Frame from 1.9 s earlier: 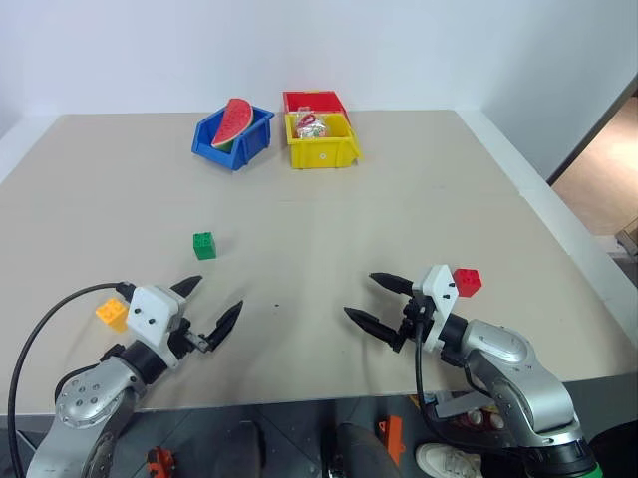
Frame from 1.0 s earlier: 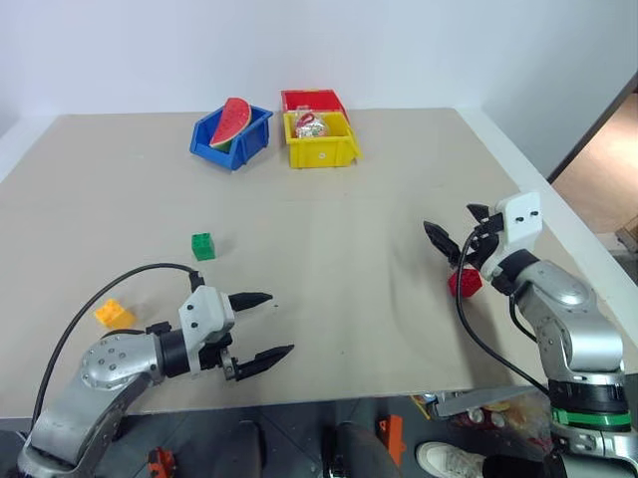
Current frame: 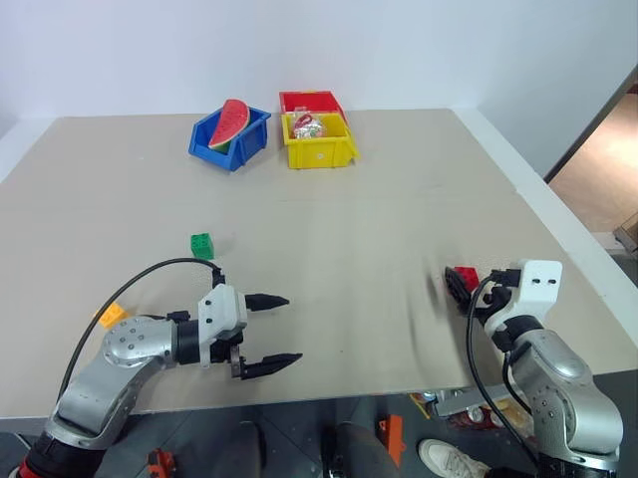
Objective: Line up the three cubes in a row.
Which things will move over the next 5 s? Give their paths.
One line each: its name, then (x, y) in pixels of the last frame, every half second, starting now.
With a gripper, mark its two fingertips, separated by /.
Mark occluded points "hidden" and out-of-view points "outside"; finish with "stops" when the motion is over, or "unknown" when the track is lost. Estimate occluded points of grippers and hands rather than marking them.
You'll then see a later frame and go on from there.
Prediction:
red toy block: (465, 281) (463, 280) (419, 251) (373, 259) (329, 278) (325, 283) stops
green toy block: (202, 246) (202, 246) (198, 248) (195, 249) (192, 250) (189, 250) stops
yellow toy block: (115, 318) (115, 318) (110, 320) (106, 322) (103, 324) stops
left gripper: (290, 302)/(303, 355) (288, 304)/(304, 355) (275, 299)/(295, 347) (256, 295)/(281, 338) (235, 292)/(266, 330) (235, 296)/(266, 334) (211, 277)/(249, 307) (174, 256)/(220, 264) (154, 248)/(201, 242) (163, 249)/(203, 246) (173, 249)/(199, 246)
right gripper: (480, 271)/(447, 267) (472, 274)/(442, 271) (421, 242)/(397, 251) (368, 251)/(356, 267) (316, 272)/(318, 293) (310, 274)/(313, 297) (305, 249)/(308, 283) (298, 221)/(300, 263) (294, 209)/(295, 254) stops

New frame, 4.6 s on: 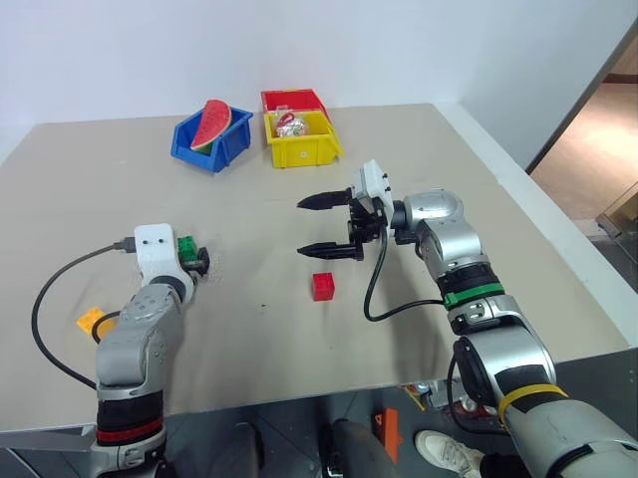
green toy block: (185, 250) (187, 250) (226, 269) (265, 287) (280, 295) stops
left gripper: (165, 250)/(204, 247) (175, 249)/(197, 246) (219, 263)/(234, 270) (263, 276)/(270, 293) (279, 283)/(284, 302) (277, 283)/(279, 311) (212, 271)/(234, 298) (113, 260)/(167, 267) (52, 302)/(110, 287) (65, 309)/(118, 295) (72, 319)/(117, 305)
right gripper: (296, 205)/(297, 250) (297, 206)/(297, 251) (308, 216)/(310, 259) (320, 225)/(323, 266) (324, 228)/(327, 269) (324, 228)/(327, 270) (322, 228)/(325, 270) (318, 228)/(322, 270) (311, 228)/(316, 269) (305, 232)/(313, 274) (290, 244)/(305, 291)

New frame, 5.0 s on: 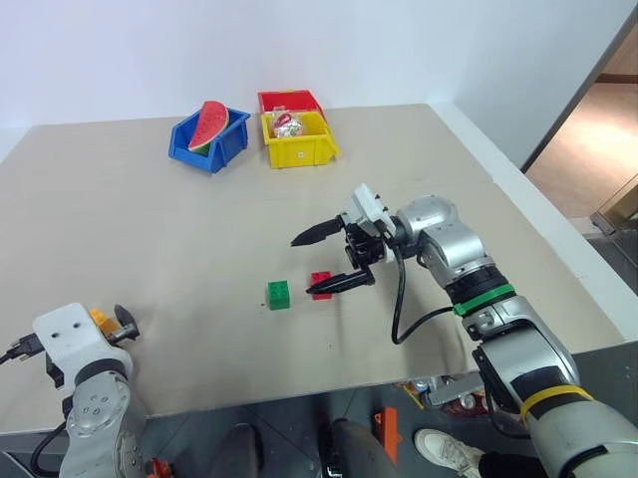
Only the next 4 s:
yellow toy block: (100, 325) (99, 324) (98, 308) (195, 301) (229, 301) (235, 302) (229, 304) (224, 307) (221, 308)
left gripper: (72, 319)/(117, 305) (85, 320)/(118, 310) (88, 310)/(115, 306) (186, 297)/(204, 312) (222, 295)/(232, 314) (229, 294)/(236, 314) (223, 297)/(230, 318) (216, 297)/(221, 327) (211, 293)/(215, 337)
right gripper: (290, 244)/(305, 291) (288, 249)/(304, 296) (289, 249)/(306, 297) (292, 245)/(308, 292) (297, 238)/(310, 285) (300, 238)/(312, 284) stops

